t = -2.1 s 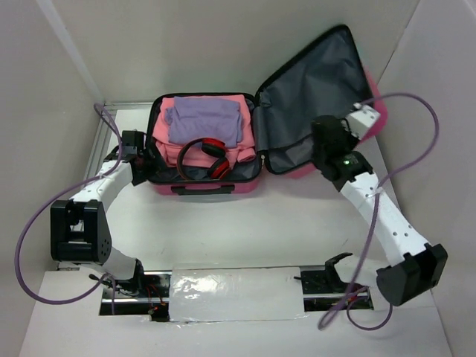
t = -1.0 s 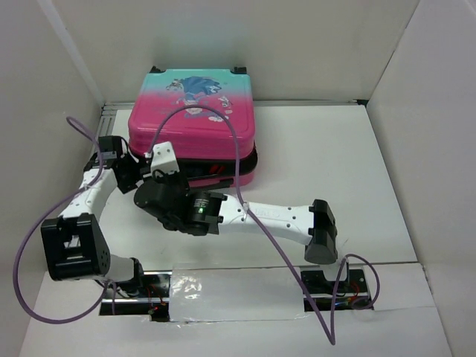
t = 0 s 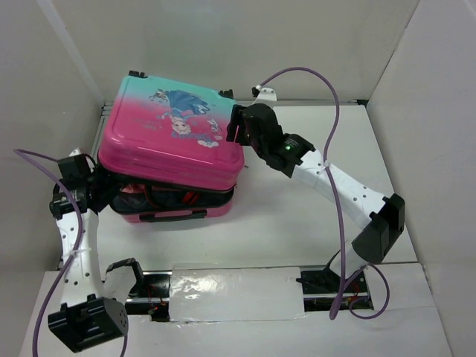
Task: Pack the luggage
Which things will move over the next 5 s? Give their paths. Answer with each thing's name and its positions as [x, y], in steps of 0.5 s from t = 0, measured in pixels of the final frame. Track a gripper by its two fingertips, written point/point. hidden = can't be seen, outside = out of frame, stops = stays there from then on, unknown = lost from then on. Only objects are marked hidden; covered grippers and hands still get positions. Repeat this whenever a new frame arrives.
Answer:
pink and teal suitcase: [173, 149] [170, 152] [169, 152] [167, 152] [167, 147] [168, 138] [167, 145] [167, 145] [168, 145] [171, 147] [171, 151]
robot's left gripper: [113, 196]/[131, 177] [99, 197]/[121, 180] [100, 194]/[122, 178] [100, 201]/[120, 182] [101, 209]/[118, 187] [116, 223]/[132, 201] [94, 181]/[115, 161] [88, 152]/[108, 134] [72, 154]/[91, 137] [89, 164]/[108, 152] [93, 134]/[115, 124]
robot's right gripper: [228, 126]/[248, 128] [172, 185]/[184, 171] [150, 220]/[155, 209] [145, 194]/[151, 188] [142, 193]/[147, 188] [146, 150]/[153, 147] [156, 130]/[166, 124] [252, 77]/[265, 78] [240, 119]/[250, 120] [227, 108]/[238, 108] [215, 115]/[226, 114]

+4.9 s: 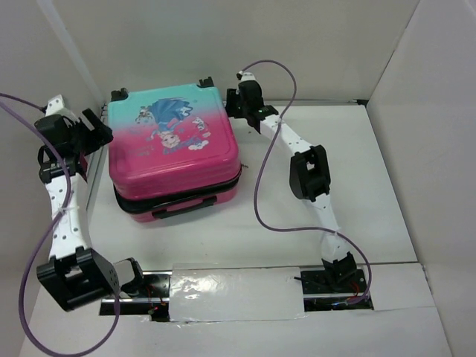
pink and teal suitcase: [174, 151] [163, 153] [152, 154] [151, 154] [165, 150] [196, 140] [212, 146] [210, 152] [211, 152] [215, 150] [219, 147]
robot's left gripper: [89, 140]/[110, 129] [84, 160]/[104, 144] [43, 163]/[62, 142] [62, 179]/[79, 162] [83, 162]/[103, 153] [122, 128]/[143, 126] [149, 104]/[171, 102] [96, 99]/[121, 88] [117, 178]/[136, 163] [125, 193]/[141, 175] [133, 181]/[151, 167]
robot's right gripper: [223, 111]/[234, 110] [204, 126]/[216, 124] [212, 126]/[223, 125] [216, 125]/[226, 124] [222, 137]/[231, 136] [252, 162]/[262, 162] [231, 202]/[241, 199] [209, 202]/[222, 198] [246, 133]/[266, 131] [276, 108]/[296, 109] [277, 123]/[293, 125]

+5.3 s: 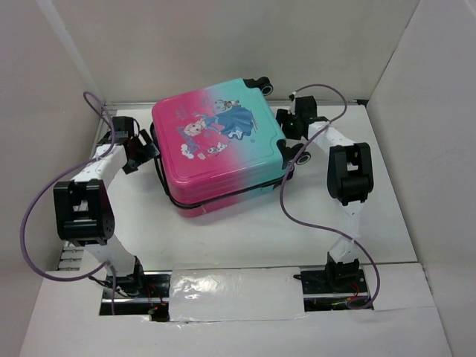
pink and teal suitcase: [222, 146] [227, 145] [228, 138] [226, 142] [222, 140] [221, 140] [221, 140] [221, 140] [221, 140] [220, 137] [220, 133]
robot's left gripper: [139, 168]/[158, 157] [152, 141]/[171, 134] [150, 129]/[170, 122] [146, 124]/[166, 116] [142, 124]/[160, 114] [124, 125]/[143, 115] [136, 177]/[156, 169] [148, 190]/[166, 182] [162, 190]/[179, 183] [168, 182]/[185, 177] [171, 180]/[190, 177]
robot's right gripper: [270, 135]/[283, 136] [282, 159]/[296, 161] [284, 153]/[300, 155] [284, 146]/[300, 146] [282, 138]/[301, 137] [302, 98]/[324, 103] [260, 158]/[279, 152] [233, 212]/[247, 201] [246, 208]/[261, 204] [267, 180]/[278, 180] [271, 168]/[281, 168]

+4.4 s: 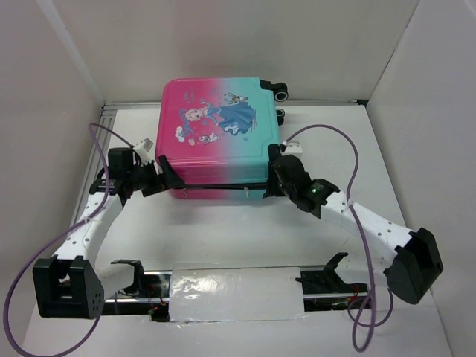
robot's left gripper: [166, 188]/[183, 182] [171, 179]/[189, 175] [174, 185]/[194, 182] [180, 188]/[201, 186] [180, 190]/[195, 189] [183, 184]/[195, 182] [187, 183]/[191, 182] [189, 183]/[189, 183] [190, 183]/[190, 183] [190, 182]/[190, 182] [182, 185]/[182, 185]
robot's right gripper: [267, 183]/[280, 183] [268, 171]/[278, 171] [278, 160]/[288, 161] [254, 186]/[268, 183] [249, 185]/[263, 182] [250, 182]/[264, 180] [252, 182]/[266, 180] [249, 183]/[265, 181] [245, 181]/[258, 179] [250, 180]/[250, 180] [260, 182]/[260, 182]

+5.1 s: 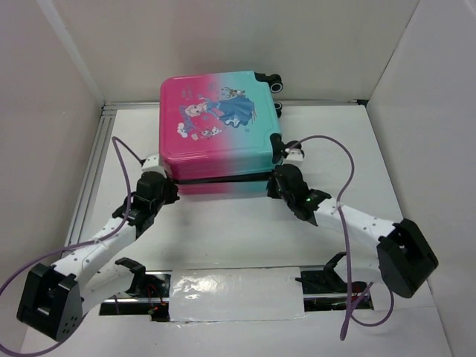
pink and teal suitcase: [221, 134] [226, 136] [231, 129] [232, 116] [234, 116] [234, 114] [232, 114] [231, 113] stops
robot's left gripper: [175, 187]/[175, 187] [165, 182]/[165, 182] [172, 169]/[172, 169] [174, 154]/[174, 154] [174, 148]/[174, 148] [174, 128]/[174, 128] [172, 118]/[172, 118] [171, 115]/[171, 115] [171, 116]/[171, 116] [169, 109]/[169, 109] [173, 111]/[173, 111]
robot's right gripper: [270, 183]/[270, 183] [285, 181]/[285, 181] [291, 170]/[291, 170] [293, 152]/[293, 152] [296, 150]/[296, 150] [293, 140]/[293, 140] [291, 141]/[291, 141] [287, 117]/[287, 117] [284, 105]/[284, 105] [278, 94]/[278, 94] [276, 96]/[276, 96]

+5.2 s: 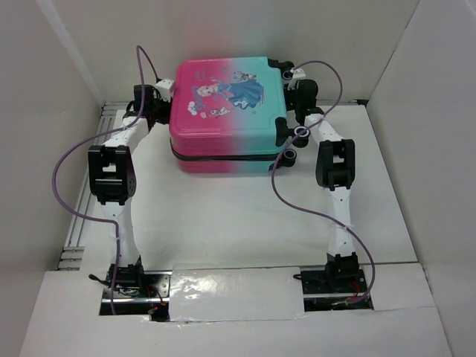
pink and teal suitcase: [229, 116] [234, 137] [240, 141] [245, 138] [262, 155] [269, 165] [269, 164] [272, 167] stops
robot's left gripper: [175, 115]/[175, 115] [176, 147]/[176, 147] [178, 140]/[178, 140] [183, 147]/[183, 147] [217, 190]/[217, 190] [226, 207]/[226, 207] [217, 204]/[217, 204] [194, 186]/[194, 186] [199, 183]/[199, 183] [196, 174]/[196, 174] [197, 171]/[197, 171]
robot's right gripper: [280, 99]/[280, 99] [288, 125]/[288, 125] [289, 121]/[289, 121] [301, 116]/[320, 118] [248, 66]/[271, 61] [190, 123]/[208, 108] [187, 134]/[198, 116] [187, 143]/[195, 124] [194, 142]/[209, 123] [242, 115]/[272, 114] [330, 156]/[354, 174]

